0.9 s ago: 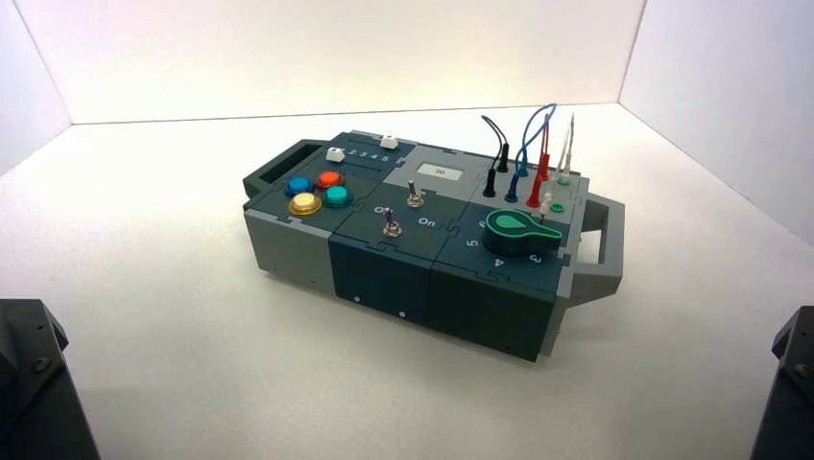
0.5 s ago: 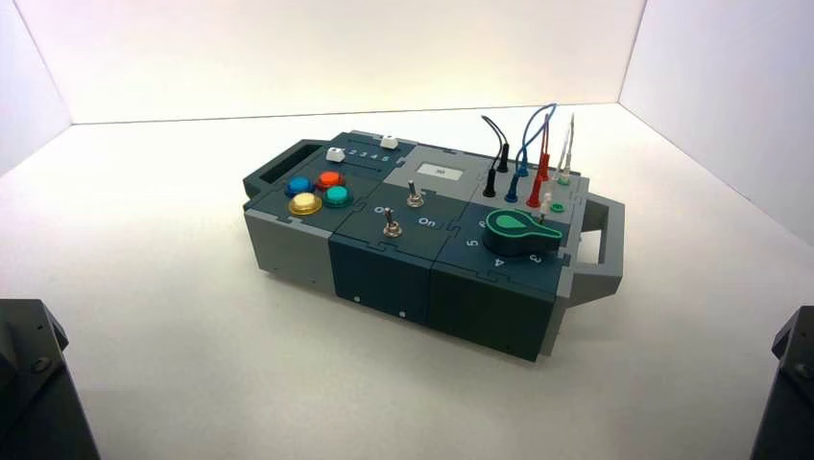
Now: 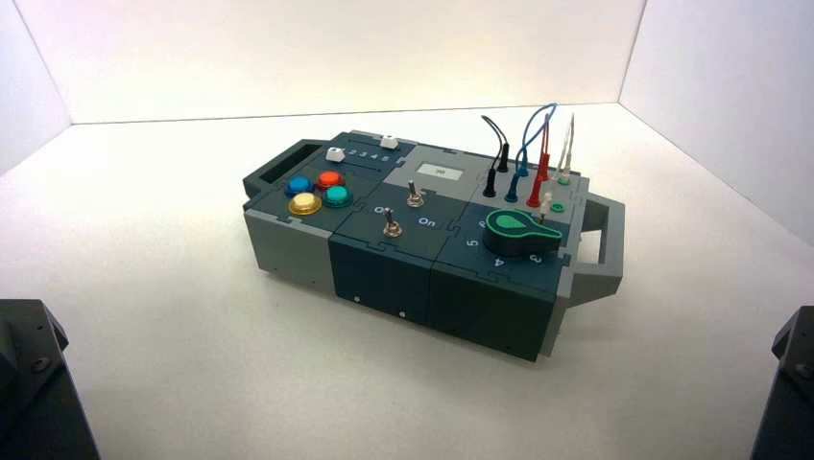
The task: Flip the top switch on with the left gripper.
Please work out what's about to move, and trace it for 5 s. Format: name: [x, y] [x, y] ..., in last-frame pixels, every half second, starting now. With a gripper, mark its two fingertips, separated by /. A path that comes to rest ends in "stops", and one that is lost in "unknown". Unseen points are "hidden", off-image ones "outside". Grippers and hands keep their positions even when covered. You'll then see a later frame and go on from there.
robot's left gripper: outside outside outside outside outside [349, 41]/[349, 41] [397, 137]/[397, 137] [395, 167]/[395, 167] [393, 186]/[393, 186] stops
robot's right gripper: outside [662, 28]/[662, 28] [616, 119]/[616, 119] [575, 161]/[575, 161] [551, 187]/[551, 187] stops

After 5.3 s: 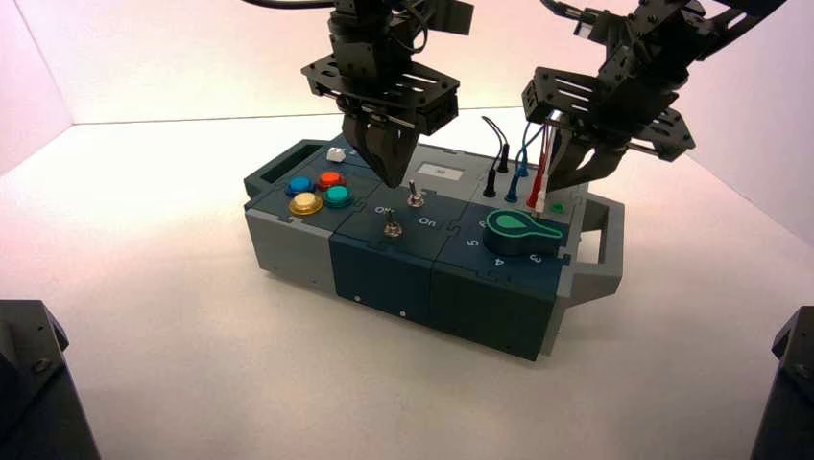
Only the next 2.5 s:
robot's left gripper: [396, 180]/[396, 180] [403, 176]/[403, 176] [402, 184]/[402, 184] [407, 179]/[407, 179] [432, 175]/[432, 175] [435, 180]/[435, 180]

